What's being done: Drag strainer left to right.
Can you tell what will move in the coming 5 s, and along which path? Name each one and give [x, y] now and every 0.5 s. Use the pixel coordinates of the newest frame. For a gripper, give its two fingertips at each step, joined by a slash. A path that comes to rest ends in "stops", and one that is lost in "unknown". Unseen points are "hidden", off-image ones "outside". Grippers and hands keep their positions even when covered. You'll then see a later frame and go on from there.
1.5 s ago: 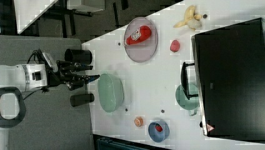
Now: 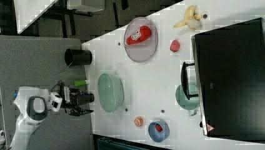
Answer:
green oval strainer: [111, 92] [111, 92] [112, 93] [117, 92] [122, 90] [127, 87] [133, 86] [140, 86] [148, 86] [152, 86] [152, 86]
black robot gripper: [91, 96]/[94, 111] [102, 93]/[104, 108] [114, 90]/[116, 104] [126, 85]/[129, 100] [127, 84]/[131, 99] [133, 83]/[136, 98] [141, 82]/[143, 98] [151, 80]/[153, 97] [161, 79]/[163, 96] [164, 79]/[167, 96] [162, 78]/[166, 96]

